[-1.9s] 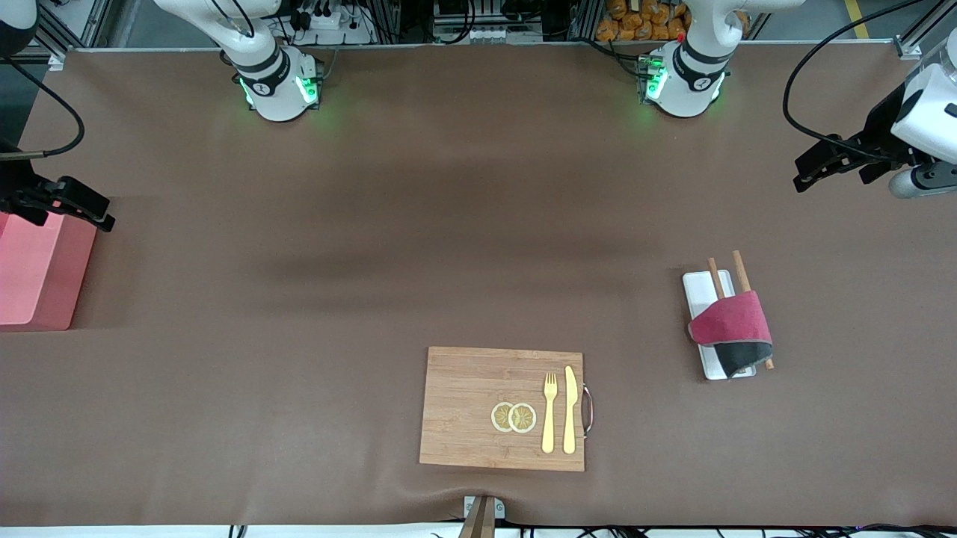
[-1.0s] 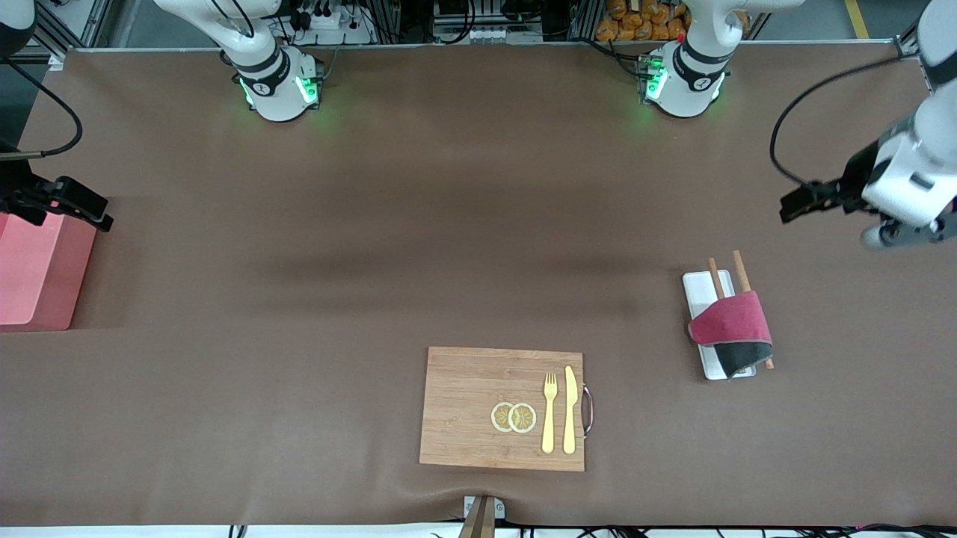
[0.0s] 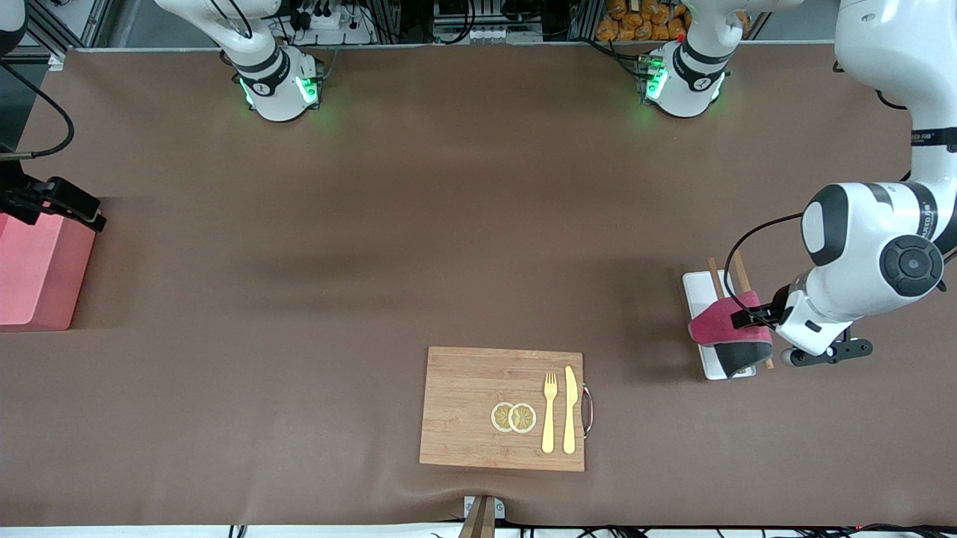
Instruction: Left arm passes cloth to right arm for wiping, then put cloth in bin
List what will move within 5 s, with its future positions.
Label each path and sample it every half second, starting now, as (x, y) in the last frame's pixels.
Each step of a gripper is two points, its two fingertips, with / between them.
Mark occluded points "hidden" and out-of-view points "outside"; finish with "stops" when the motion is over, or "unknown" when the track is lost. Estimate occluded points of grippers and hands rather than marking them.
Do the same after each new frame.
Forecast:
pink and grey cloth: (733, 330) (733, 330) (733, 330) (733, 330) (733, 331) (736, 334) (734, 334) (680, 318) (589, 294) (511, 281) (467, 281)
robot's left gripper: (739, 325)/(782, 317) (741, 329)/(773, 324) (751, 329)/(780, 326) (749, 329)/(774, 327) (752, 329)/(765, 328) (759, 330)/(760, 330) (756, 335)/(758, 335) (694, 316)/(696, 316) (599, 285)/(601, 285) (516, 279)/(518, 278) (467, 279)/(468, 278)
robot's right gripper: (40, 220)/(101, 226) (50, 222)/(110, 228) (64, 226)/(122, 231) (65, 226)/(123, 232) (65, 226)/(124, 232) (66, 225)/(125, 231) (111, 198)/(160, 215) (184, 172)/(219, 206) (270, 181)/(293, 227) (360, 221)/(374, 269) (404, 244)/(413, 289)

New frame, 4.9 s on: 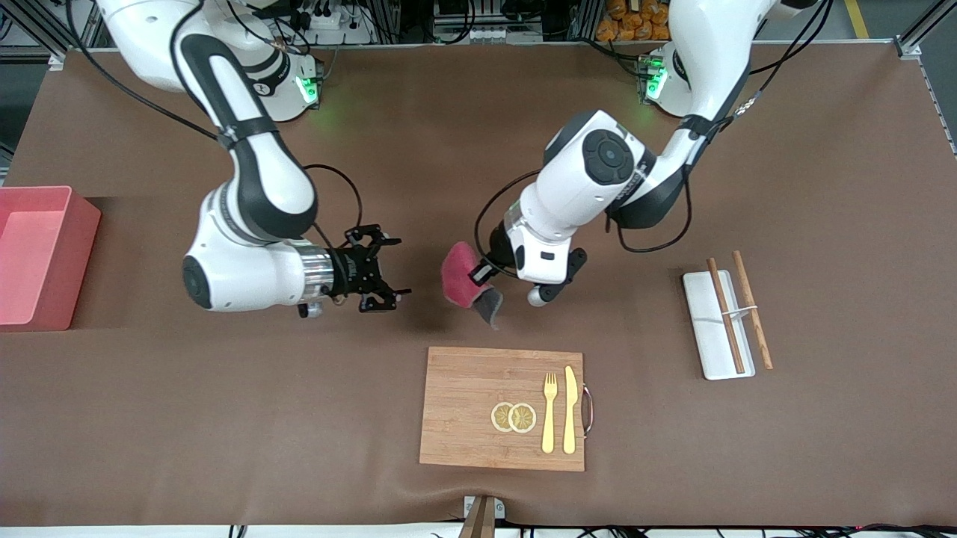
pink and grey cloth: (470, 281) (454, 280) (439, 278) (411, 290) (384, 308) (302, 326) (176, 333) (145, 344) (200, 347) (296, 339) (319, 320)
robot's left gripper: (474, 279)/(475, 278) (440, 278)/(441, 277) (438, 281)/(439, 280) (453, 295)/(467, 280) (548, 291)/(586, 262) (666, 271)/(714, 247) (749, 254)/(806, 239) (793, 240)/(854, 230) (804, 230)/(865, 218) stops
robot's right gripper: (398, 243)/(407, 288) (425, 249)/(433, 291) (434, 267)/(436, 272) (405, 282)/(406, 284) (376, 301)/(377, 303) (291, 325)/(293, 326) (163, 335)/(165, 334) (83, 352)/(86, 351) (182, 357)/(185, 357) (294, 339)/(297, 339) (319, 326)/(322, 326)

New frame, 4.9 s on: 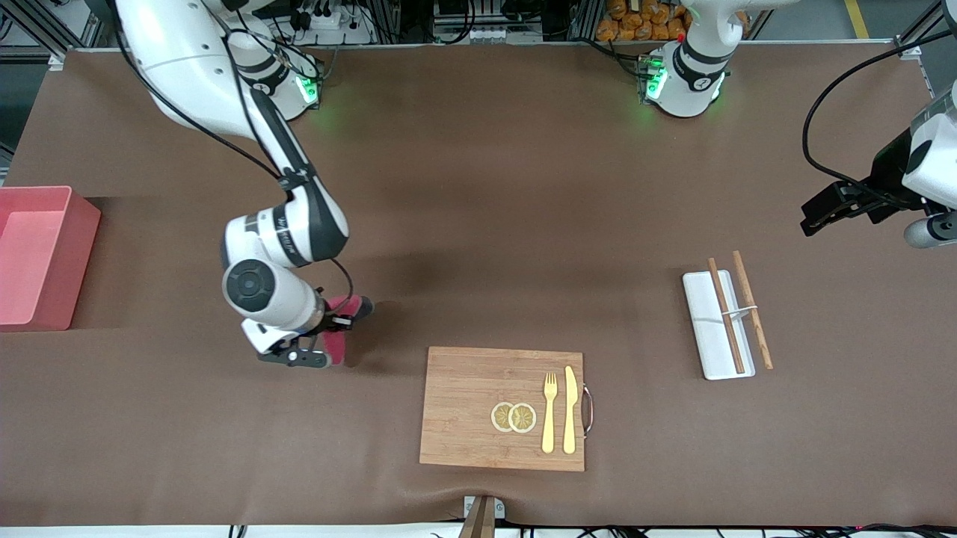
pink and grey cloth: (342, 324) (193, 298) (60, 273) (19, 251) (9, 249) (18, 261) (27, 273) hidden hidden hidden (27, 273)
robot's left gripper: (807, 231)/(868, 219) (809, 231)/(869, 219) (798, 224)/(857, 212) (791, 216)/(850, 204) stops
robot's right gripper: (330, 327)/(332, 327) (196, 318)/(199, 318) (39, 275)/(42, 274) outside outside outside outside/(3, 261) (65, 269)/(116, 272) (136, 259)/(183, 269) (119, 227)/(164, 238) (93, 233)/(141, 243)

